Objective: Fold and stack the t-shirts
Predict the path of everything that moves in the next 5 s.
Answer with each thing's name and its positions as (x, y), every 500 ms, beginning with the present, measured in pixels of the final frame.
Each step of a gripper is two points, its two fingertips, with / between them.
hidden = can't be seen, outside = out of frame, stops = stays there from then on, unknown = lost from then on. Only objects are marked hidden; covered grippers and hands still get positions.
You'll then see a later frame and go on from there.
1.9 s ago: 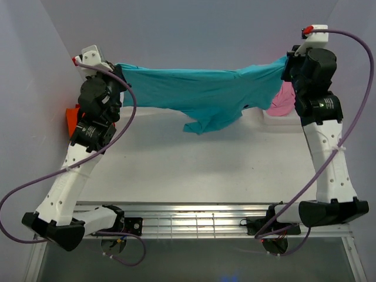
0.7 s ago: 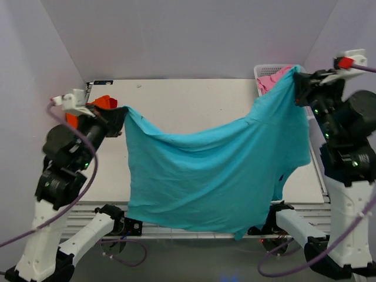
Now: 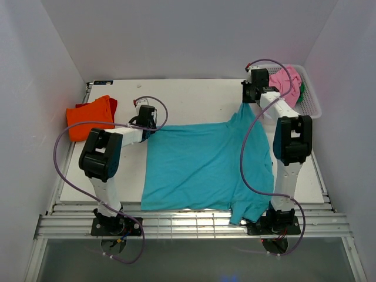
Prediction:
teal t-shirt: (211, 165) (210, 155) (209, 151) (209, 151) (209, 151) (209, 151) (209, 151) (207, 150) (204, 147) (200, 143) (200, 143)
robot's left gripper: (151, 128)/(151, 128) (146, 112)/(146, 112) (142, 116)/(146, 115) (137, 106)/(152, 100) (152, 111)/(152, 111) (157, 116)/(157, 116) (159, 121)/(159, 121) (158, 117)/(158, 117) (148, 113)/(148, 113) (147, 108)/(147, 108) (139, 100)/(153, 95)
robot's right gripper: (245, 99)/(245, 99) (247, 90)/(247, 90) (247, 96)/(256, 95) (246, 98)/(254, 98) (233, 91)/(233, 91) (228, 104)/(228, 104) (221, 103)/(221, 103) (216, 101)/(216, 101) (214, 99)/(214, 99) (213, 95)/(214, 95) (221, 81)/(229, 82)

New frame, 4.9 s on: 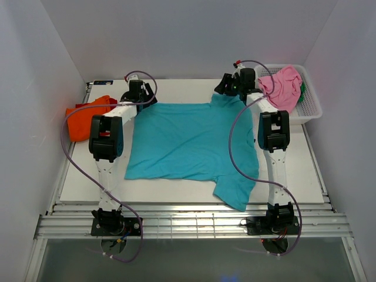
robot's left gripper: (140, 105)/(154, 100) (136, 98)/(150, 93) (132, 102)/(146, 97) (131, 104)/(145, 98) (130, 103)/(143, 98) (130, 104)/(143, 98) (131, 104)/(144, 99) (131, 105)/(145, 99) (131, 106)/(145, 101) (130, 106)/(143, 100) (132, 102)/(145, 97)
robot's right gripper: (216, 89)/(222, 90) (229, 77)/(238, 77) (230, 89)/(239, 90) (229, 96)/(237, 97) (226, 93)/(234, 95) (222, 88)/(229, 89) (230, 85)/(239, 86) (235, 86)/(243, 87) (236, 92)/(243, 93) (235, 95)/(242, 96) (237, 96)/(237, 96)

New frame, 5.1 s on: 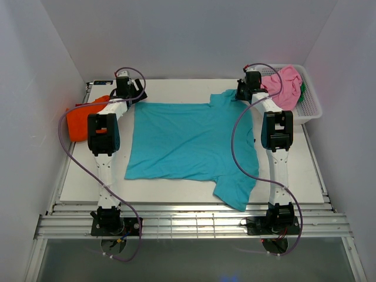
teal t-shirt: (200, 143) (200, 143) (200, 143) (200, 143) (200, 143) (200, 143) (200, 143) (200, 143) (200, 145) (199, 150) (199, 153)
robot's left gripper: (133, 100)/(146, 95) (131, 102)/(142, 97) (131, 103)/(140, 100) (132, 104)/(139, 101) (134, 104)/(139, 101) (137, 103)/(138, 103) (138, 103)/(138, 103) (138, 104)/(138, 104) (135, 107)/(135, 107) (131, 117)/(131, 117) (129, 118)/(129, 118)
robot's right gripper: (236, 96)/(236, 96) (235, 96)/(235, 96) (235, 97)/(235, 97) (235, 97)/(235, 97) (235, 98)/(235, 98) (234, 98)/(234, 98) (234, 98)/(234, 98) (236, 91)/(236, 91) (238, 93)/(238, 93) (241, 109)/(241, 109) (245, 116)/(245, 116)

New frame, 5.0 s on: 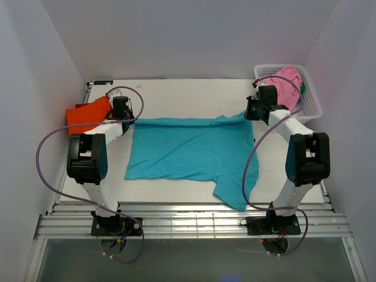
robot's left gripper: (129, 118)/(129, 118) (129, 125)/(129, 125) (128, 131)/(128, 131) (120, 137)/(132, 130) (119, 122)/(132, 114) (135, 122)/(137, 121) (137, 120)/(138, 119) (138, 120)/(138, 120) (138, 121)/(138, 121) (137, 118)/(137, 118) (140, 114)/(140, 114)
robot's right gripper: (245, 116)/(245, 116) (248, 130)/(248, 130) (251, 137)/(251, 137) (249, 144)/(251, 144) (238, 122)/(243, 121) (231, 118)/(234, 118) (238, 118)/(241, 118) (248, 122)/(248, 122) (251, 120)/(251, 120) stops

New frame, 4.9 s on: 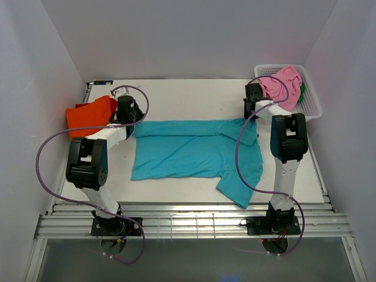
teal t-shirt: (202, 153) (202, 153) (202, 149) (201, 144) stops
robot's left gripper: (140, 111)/(140, 111) (142, 125)/(142, 125) (144, 118)/(144, 118) (143, 115)/(143, 115) (142, 114)/(143, 113) (141, 109)/(150, 105) (140, 116)/(153, 111) (139, 118)/(152, 113) (137, 116)/(150, 110) (137, 120)/(150, 115) (137, 121)/(150, 115)
robot's right gripper: (252, 118)/(252, 118) (252, 118)/(252, 118) (250, 115)/(250, 115) (250, 111)/(250, 111) (247, 107)/(250, 107) (229, 100)/(233, 99) (220, 111)/(225, 111) (222, 113)/(226, 112) (227, 118)/(227, 118) (223, 126)/(223, 126) (221, 140)/(221, 140)

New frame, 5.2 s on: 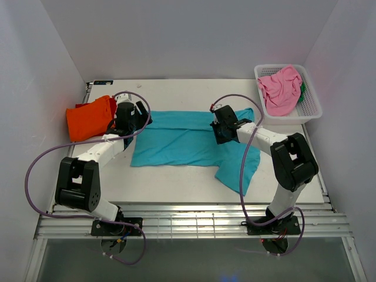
robot's left gripper: (137, 121)/(150, 116) (139, 121)/(151, 115) (178, 129)/(190, 128) (205, 133)/(217, 135) (205, 133)/(217, 135) (204, 133)/(217, 134) (203, 135)/(216, 136) (203, 135)/(216, 136) (204, 135)/(216, 136) (202, 136)/(215, 137) (193, 132)/(207, 133)
robot's right gripper: (219, 140)/(219, 140) (221, 138)/(226, 136) (242, 133)/(247, 133) (254, 132)/(259, 132) (252, 130)/(257, 130) (253, 132)/(253, 132) (250, 135)/(250, 135) (245, 142)/(245, 142) (240, 149)/(243, 149) (228, 139)/(229, 139) (220, 143)/(222, 143)

